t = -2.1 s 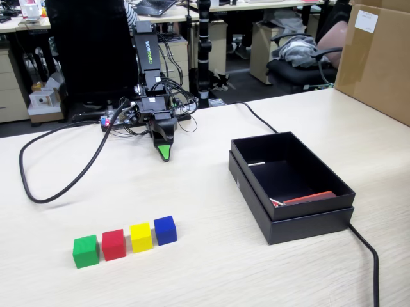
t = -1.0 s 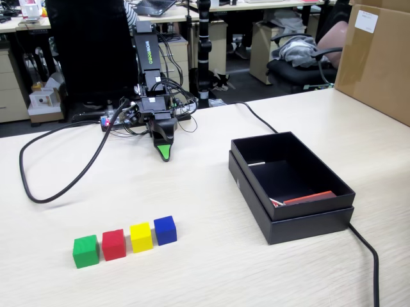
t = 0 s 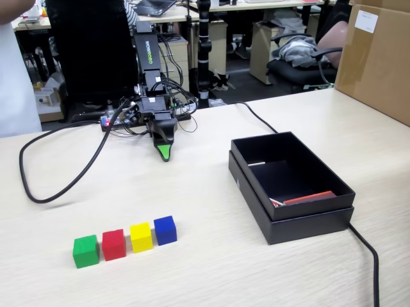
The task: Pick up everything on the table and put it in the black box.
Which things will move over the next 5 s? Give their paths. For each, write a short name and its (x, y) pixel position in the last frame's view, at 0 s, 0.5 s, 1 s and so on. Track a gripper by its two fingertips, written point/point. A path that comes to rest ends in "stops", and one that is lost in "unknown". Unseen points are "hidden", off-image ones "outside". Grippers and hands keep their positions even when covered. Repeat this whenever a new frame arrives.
green cube: (86, 251) (86, 251) (86, 251) (86, 251) (86, 251) (86, 242) (160, 118) (257, 137) (280, 161) (281, 168) (281, 168)
black robot gripper: (167, 161)/(166, 159) (163, 160)/(166, 147) (137, 157)/(131, 161) (96, 213)/(84, 220) (88, 238)/(76, 260) (87, 235)/(78, 245) (152, 119)/(158, 114) (248, 136)/(261, 138) (265, 147)/(282, 148) (209, 155)/(222, 157) (126, 194)/(122, 204)

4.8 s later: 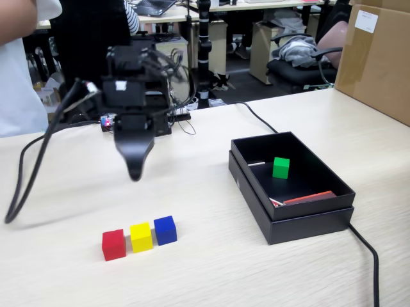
red cube: (114, 245) (114, 245) (111, 231) (108, 216) (140, 165) (240, 145) (272, 173) (276, 180) stops
black robot gripper: (136, 173)/(135, 180) (110, 225)/(103, 239) (109, 218)/(103, 233) (108, 211)/(102, 226) (139, 165)/(140, 177) (236, 142)/(248, 150) (265, 165)/(283, 172) (217, 158)/(228, 158) (163, 182)/(166, 186) (140, 222)/(139, 236) (142, 232)/(142, 248)

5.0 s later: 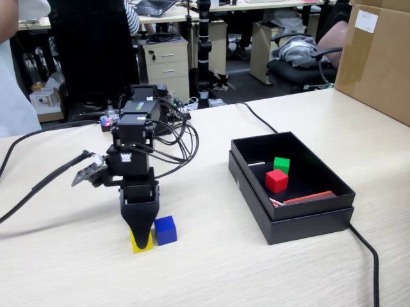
yellow cube: (142, 238) (128, 207) (231, 120) (262, 145) (281, 160) stops
blue cube: (165, 230) (165, 230) (165, 230) (165, 230) (165, 230) (165, 230) (165, 230) (165, 227) (169, 199) (228, 147) (268, 148)
black robot gripper: (142, 232)/(142, 248) (129, 205)/(129, 220) (225, 121)/(243, 129) (254, 143)/(276, 149) (263, 146)/(287, 146) (232, 150)/(252, 146) (189, 196)/(195, 207) (163, 223)/(161, 242) (167, 199)/(166, 214) (223, 149)/(233, 158) (261, 149)/(277, 158)

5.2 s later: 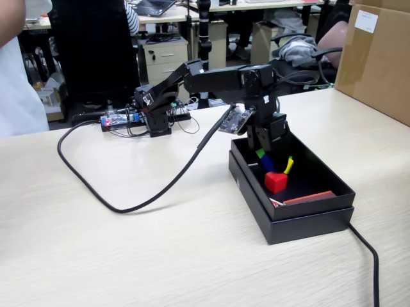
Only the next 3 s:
yellow cube: (283, 164) (291, 172) (300, 180) stops
blue cube: (270, 161) (274, 165) (278, 168) stops
black robot gripper: (264, 161)/(280, 171) (238, 129)/(255, 122) (212, 97)/(229, 72) (193, 125)/(202, 111) (174, 154)/(175, 150) (170, 160)/(169, 158) (170, 161)/(169, 159)

